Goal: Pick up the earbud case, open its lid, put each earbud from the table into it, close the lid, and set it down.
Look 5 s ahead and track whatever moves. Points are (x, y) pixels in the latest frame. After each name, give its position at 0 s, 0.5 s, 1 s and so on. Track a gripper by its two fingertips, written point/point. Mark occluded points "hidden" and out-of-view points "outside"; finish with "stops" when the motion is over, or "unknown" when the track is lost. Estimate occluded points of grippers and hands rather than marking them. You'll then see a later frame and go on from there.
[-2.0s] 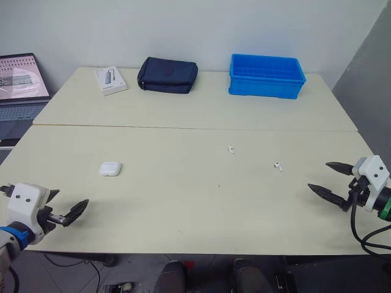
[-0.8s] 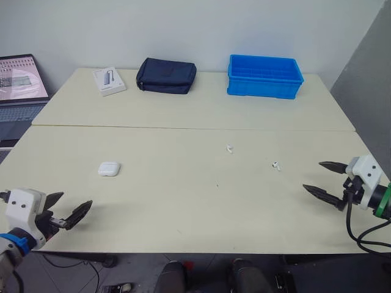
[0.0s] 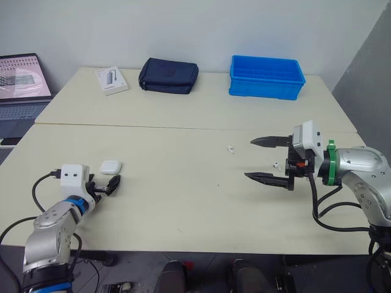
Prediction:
white earbud case: (110, 169) (112, 167) (130, 170) (167, 178) (211, 188) (214, 186) (216, 184) (227, 189) (231, 191) stops
left gripper: (94, 174)/(120, 175) (100, 168)/(124, 169) (120, 168)/(140, 175) (160, 172)/(175, 187) (207, 177)/(216, 201) (211, 176)/(219, 200) (211, 175)/(220, 199) (212, 178)/(218, 205) (220, 178)/(226, 205) (227, 184)/(232, 200) (226, 187)/(230, 200)
right gripper: (250, 142)/(244, 173) (246, 144)/(241, 176) (246, 151)/(241, 183) (238, 165)/(231, 190) (223, 183)/(214, 196) (219, 185)/(211, 195) (218, 184)/(212, 194) (229, 185)/(224, 198) (233, 186)/(230, 200) stops

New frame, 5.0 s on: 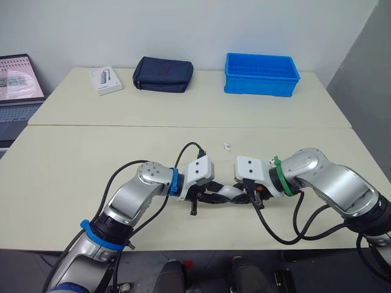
white earbud case: (230, 193) (225, 198) (229, 188) (227, 188) (224, 190) (222, 187) (180, 160) (168, 156) (169, 155) (172, 156) (175, 159)
white earbud: (230, 148) (230, 148) (230, 148) (230, 148) (230, 148) (230, 148) (230, 148) (230, 148) (230, 148) (230, 148) (254, 171)
left gripper: (226, 187)/(230, 200) (221, 192)/(227, 204) (225, 185)/(231, 195) (224, 186)/(229, 195) (221, 187)/(225, 198) (219, 189)/(224, 198) (177, 164)/(185, 167) (166, 160)/(175, 162) (167, 159)/(177, 162) (170, 160)/(179, 163) (172, 163)/(182, 166)
right gripper: (232, 187)/(229, 201) (241, 169)/(243, 197) (229, 165)/(231, 195) (225, 164)/(227, 192) (228, 164)/(229, 192) (239, 161)/(238, 189) (305, 167)/(293, 190) (326, 172)/(307, 195) (251, 145)/(232, 162) (232, 140)/(216, 150) (253, 165)/(244, 174)

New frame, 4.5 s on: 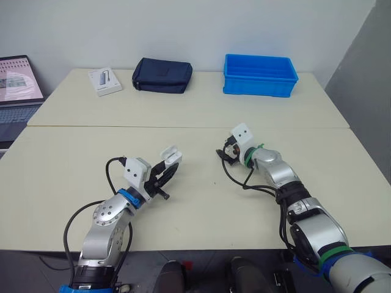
white earbud case: (172, 156) (175, 159) (177, 162) (180, 165) (180, 165) (181, 165) (182, 166) (185, 165) (190, 158) (194, 151) (196, 148)
white earbud: (230, 148) (254, 171) (279, 194) (299, 212) (300, 213) (302, 215) (301, 215) (286, 204) (248, 178) (211, 152) (195, 145)
left gripper: (170, 160)/(179, 163) (172, 163)/(182, 166) (175, 166)/(185, 169) (177, 168)/(187, 172) (177, 168)/(187, 172) (178, 169)/(188, 172) (180, 170)/(189, 173) (183, 168)/(192, 171) (187, 161)/(197, 165) (192, 155)/(202, 158) (194, 152)/(203, 156)
right gripper: (232, 140)/(216, 150) (253, 165)/(244, 174) (274, 190)/(272, 198) (290, 209)/(295, 218) (288, 203)/(295, 221) (297, 199)/(305, 219) (296, 205)/(300, 217) (281, 198)/(282, 206) (246, 173)/(244, 180) (210, 148)/(206, 154) (195, 140)/(190, 146)

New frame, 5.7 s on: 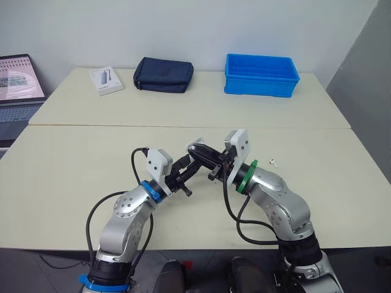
white earbud case: (197, 149) (197, 149) (195, 147) (193, 146) (193, 147) (195, 149) (195, 150) (196, 152) (195, 156) (195, 160) (195, 162)
white earbud: (193, 148) (193, 151) (193, 151) (191, 150) (191, 151) (192, 154) (193, 154) (194, 156) (193, 160) (192, 164) (193, 165)
white earbud: (276, 165) (276, 165) (276, 165) (276, 165) (276, 165) (276, 165) (277, 166) (287, 193) (305, 212) (316, 219) (321, 225)
left gripper: (194, 153)/(203, 158) (194, 153)/(203, 157) (192, 151)/(203, 155) (190, 150)/(201, 154) (190, 151)/(200, 155) (192, 154)/(202, 157) (192, 154)/(202, 158) (193, 156)/(203, 160) (192, 160)/(202, 164) (191, 164)/(201, 168) (192, 165)/(202, 170)
right gripper: (193, 144)/(188, 150) (200, 142)/(188, 155) (250, 150)/(233, 168) (311, 164)/(293, 184) (315, 164)/(295, 180) (282, 152)/(265, 161) (275, 161)/(267, 165) (280, 190)/(278, 196) (296, 210)/(296, 217) (306, 217)/(309, 225) (312, 215)/(317, 230)

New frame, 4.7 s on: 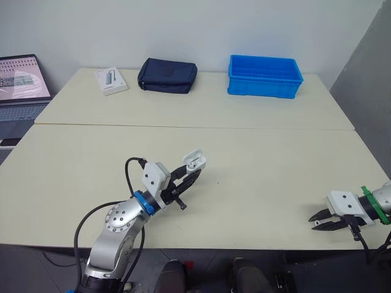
white earbud case: (195, 161) (196, 162) (197, 163) (198, 164) (199, 165) (200, 159) (202, 153) (202, 152) (203, 153) (204, 156) (207, 154)
white earbud: (192, 165) (193, 166) (194, 167) (195, 168) (196, 169) (197, 162) (199, 157) (200, 156) (200, 158) (201, 159) (205, 157)
white earbud: (318, 223) (323, 226) (324, 228) (323, 227) (321, 226) (263, 154) (225, 131) (208, 146) (208, 150) (209, 154) (213, 153)
left gripper: (191, 165)/(202, 169) (192, 166)/(202, 170) (193, 166)/(203, 171) (194, 167)/(204, 172) (195, 168)/(205, 173) (196, 162)/(206, 167) (198, 157)/(208, 162) (199, 156)/(210, 161) (200, 157)/(211, 162) stops
right gripper: (308, 221)/(311, 229) (314, 211)/(321, 230) (318, 208)/(325, 231) (318, 215)/(322, 230) (318, 222)/(319, 230) (258, 150)/(256, 157) (225, 126)/(220, 132) (208, 140)/(203, 148) (208, 144)/(203, 151) (210, 146)/(204, 156) (246, 141)/(235, 158)

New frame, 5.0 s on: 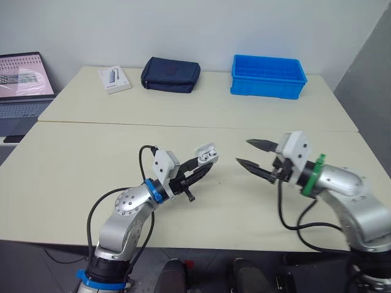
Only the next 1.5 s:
white earbud case: (207, 154) (241, 183) (243, 186) (245, 188)
white earbud: (205, 157) (236, 183) hidden hidden
white earbud: (213, 153) (247, 183) hidden hidden
left gripper: (203, 157)/(213, 162) (236, 183)/(243, 194) (238, 184)/(244, 196) (239, 186)/(245, 197)
right gripper: (246, 141)/(235, 158) (257, 159)/(256, 161) (249, 180)/(249, 183) (244, 193)/(244, 197)

